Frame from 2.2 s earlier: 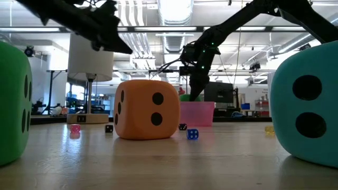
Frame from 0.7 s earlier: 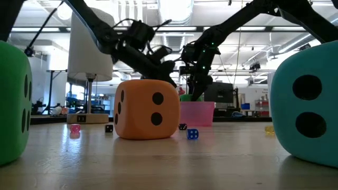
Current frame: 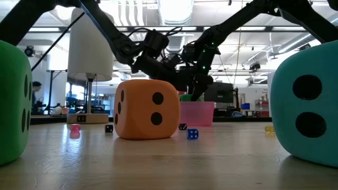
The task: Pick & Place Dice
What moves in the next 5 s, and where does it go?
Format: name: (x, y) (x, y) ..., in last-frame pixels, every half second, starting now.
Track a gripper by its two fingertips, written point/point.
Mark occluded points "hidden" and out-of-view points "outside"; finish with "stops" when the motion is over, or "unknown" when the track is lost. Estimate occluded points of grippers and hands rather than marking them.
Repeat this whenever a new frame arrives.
green foam die: (190, 105) (190, 106) (191, 106) (191, 107) (191, 107) (192, 110) (192, 113) hidden hidden hidden hidden
robot's left gripper: (187, 90)/(188, 90) (186, 96)/(186, 96) (184, 98)/(184, 98) (188, 91)/(188, 91) (186, 94)/(186, 94) (179, 103)/(179, 103) (176, 93)/(176, 93) (158, 69)/(158, 69) (140, 51)/(140, 50) stops
robot's right gripper: (193, 101)/(189, 99) (193, 101)/(189, 99) (193, 100)/(188, 99) (192, 100)/(188, 99) (191, 99)/(186, 98) (189, 96)/(184, 96) (190, 95)/(184, 94) (185, 93)/(180, 92) (170, 90)/(168, 86) (175, 96)/(172, 91) (179, 101)/(176, 95)

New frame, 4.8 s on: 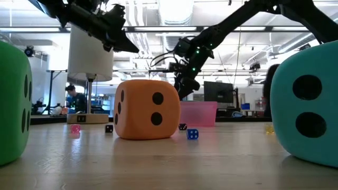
robot's left gripper: (139, 52)/(139, 52) (139, 52)/(139, 52) (139, 53)/(139, 53) (138, 53)/(139, 53) (139, 53)/(139, 53) (138, 54)/(138, 54) (142, 44)/(142, 44) (136, 29)/(135, 29) (133, 31)/(133, 31) (139, 32)/(139, 32) (144, 29)/(144, 29)
robot's right gripper: (176, 100)/(173, 94) (182, 102)/(180, 94) (188, 96)/(184, 90) (193, 65)/(191, 62) (211, 54)/(201, 53) (233, 33)/(219, 39) (238, 37)/(223, 41) (234, 29)/(220, 34) stops

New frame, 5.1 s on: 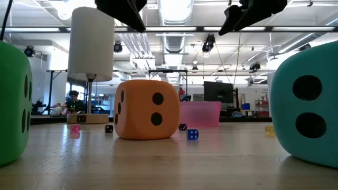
robot's left gripper: (144, 32)/(144, 32) (140, 27)/(139, 27) (143, 33)/(131, 30) (154, 49)/(120, 42) (158, 64)/(117, 63) (168, 73)/(129, 76) (166, 76)/(125, 80) (161, 75)/(116, 76) (164, 81)/(116, 87) (167, 84)/(120, 92) (168, 86)/(121, 95)

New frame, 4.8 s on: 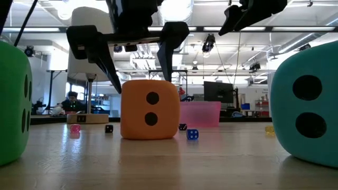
robot's left gripper: (168, 84)/(121, 93) (167, 87)/(121, 96) (164, 80)/(116, 86) (166, 79)/(118, 85) (171, 83)/(123, 89) (172, 86)/(126, 91) (173, 81)/(129, 83) (170, 86)/(129, 86) (170, 87)/(130, 86) (170, 88)/(130, 87) (169, 92)/(129, 90)

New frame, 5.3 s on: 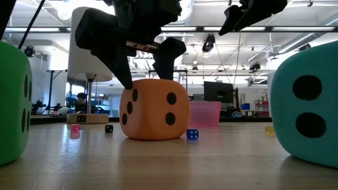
robot's left gripper: (168, 90)/(128, 88) (168, 90)/(129, 89) (168, 91)/(129, 89) (166, 91)/(131, 90) (164, 92)/(131, 91) (162, 92)/(133, 91) (162, 92)/(133, 91) (163, 91)/(132, 91) (161, 87)/(123, 86) (165, 78)/(132, 74) (169, 79)/(139, 73)

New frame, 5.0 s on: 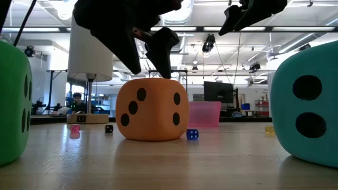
robot's left gripper: (169, 79)/(139, 73) (170, 84)/(142, 77) (168, 85)/(141, 77) (169, 86)/(141, 76) (170, 84)/(141, 76) (169, 81)/(140, 73) (169, 79)/(142, 69) (171, 88)/(144, 79) (171, 88)/(145, 80) (169, 89)/(143, 81) (169, 91)/(142, 84)

